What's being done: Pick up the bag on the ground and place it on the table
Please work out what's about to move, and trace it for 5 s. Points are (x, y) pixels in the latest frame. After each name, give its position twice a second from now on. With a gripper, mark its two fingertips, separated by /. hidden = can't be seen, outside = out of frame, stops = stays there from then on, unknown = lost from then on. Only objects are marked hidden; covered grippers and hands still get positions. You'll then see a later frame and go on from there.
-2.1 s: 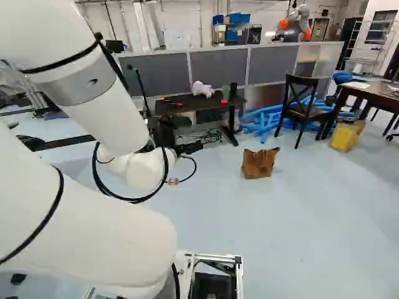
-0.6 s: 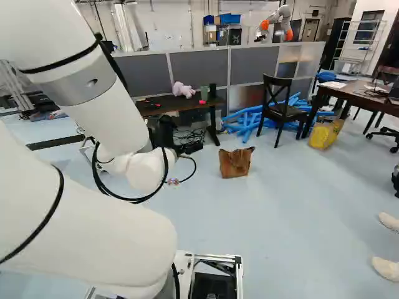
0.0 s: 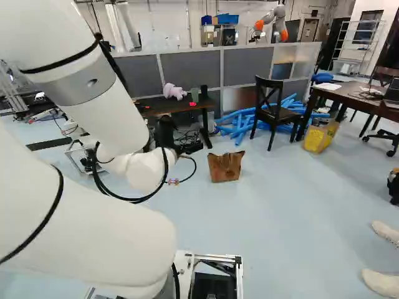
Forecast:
brown paper bag: (225, 167) (219, 172) (214, 177) (208, 183) (209, 190) (209, 197) (203, 206) (198, 212) (196, 215) stops
black gripper with orange tips: (203, 147)/(200, 142) (203, 147)/(200, 142) (203, 147)/(200, 142) (203, 147)/(200, 142) (203, 147)/(200, 142) (203, 147)/(200, 142) (203, 147)/(200, 142) (203, 146)/(200, 141) (204, 143)/(201, 139) (206, 146)/(203, 141) (208, 154)/(206, 149)

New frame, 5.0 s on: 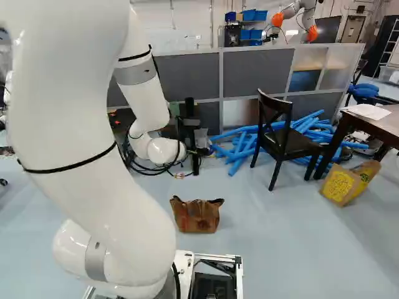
black gripper with orange tips: (208, 154)/(206, 149) (208, 160)/(208, 155) (208, 166)/(209, 161) (208, 173)/(209, 168) (207, 179)/(209, 174) (207, 186)/(209, 181) (205, 193)/(207, 188) (202, 201)/(204, 196) (199, 209)/(201, 204) (198, 214)/(199, 208) (197, 216)/(198, 209)

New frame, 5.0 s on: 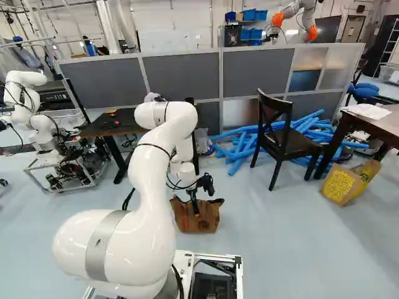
black gripper with orange tips: (197, 216)/(198, 209) (197, 215)/(198, 208) (196, 214)/(197, 207) (195, 210)/(196, 206) (194, 208)/(195, 205) (192, 209)/(193, 206) (191, 211)/(192, 209) (190, 212)/(192, 210) (191, 211)/(192, 209) (191, 210)/(193, 207) (191, 208)/(192, 206)

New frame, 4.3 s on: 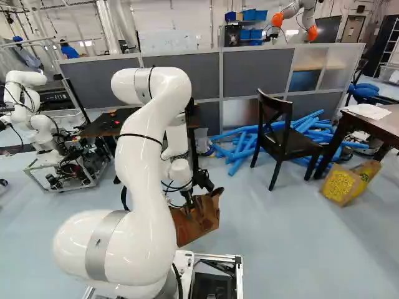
brown paper bag: (193, 217) (193, 216) (194, 214) (193, 211) (191, 208) (189, 205) (186, 202) (184, 198) (181, 194) (178, 188) (177, 181)
black gripper with orange tips: (191, 211)/(193, 208) (191, 209)/(192, 206) (191, 207)/(192, 204) (190, 204)/(191, 202) (188, 201)/(190, 199) (187, 198)/(188, 196) (185, 195)/(186, 193) (183, 191)/(184, 188) (181, 186)/(183, 184) (180, 181)/(181, 178) (178, 173)/(180, 170)

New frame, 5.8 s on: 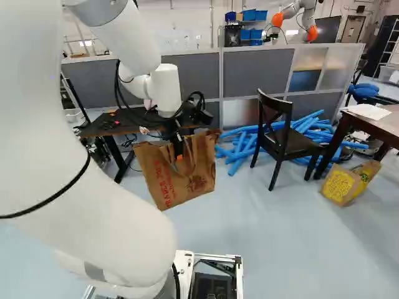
brown paper bag: (178, 169) (179, 161) (180, 150) (180, 140) (178, 134) stops
black gripper with orange tips: (180, 159)/(181, 157) (181, 151)/(183, 149) (182, 141)/(184, 139) (182, 131)/(184, 129) (180, 125)/(182, 122) stops

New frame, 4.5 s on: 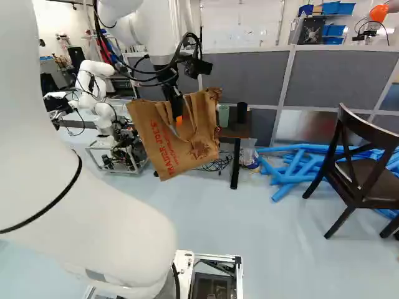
brown paper bag: (176, 133) (176, 133) (176, 133) (176, 133) (176, 133) (176, 133) (177, 133) (177, 132) (178, 131) (180, 130) (183, 127)
black gripper with orange tips: (179, 123)/(181, 120) (179, 123)/(181, 120) (179, 123)/(181, 120) (179, 123)/(181, 120) (179, 123)/(181, 120) (179, 123)/(181, 120) (179, 123)/(181, 120) (180, 122)/(182, 119) (180, 121)/(182, 118) (182, 119)/(184, 117) (185, 116)/(187, 114)

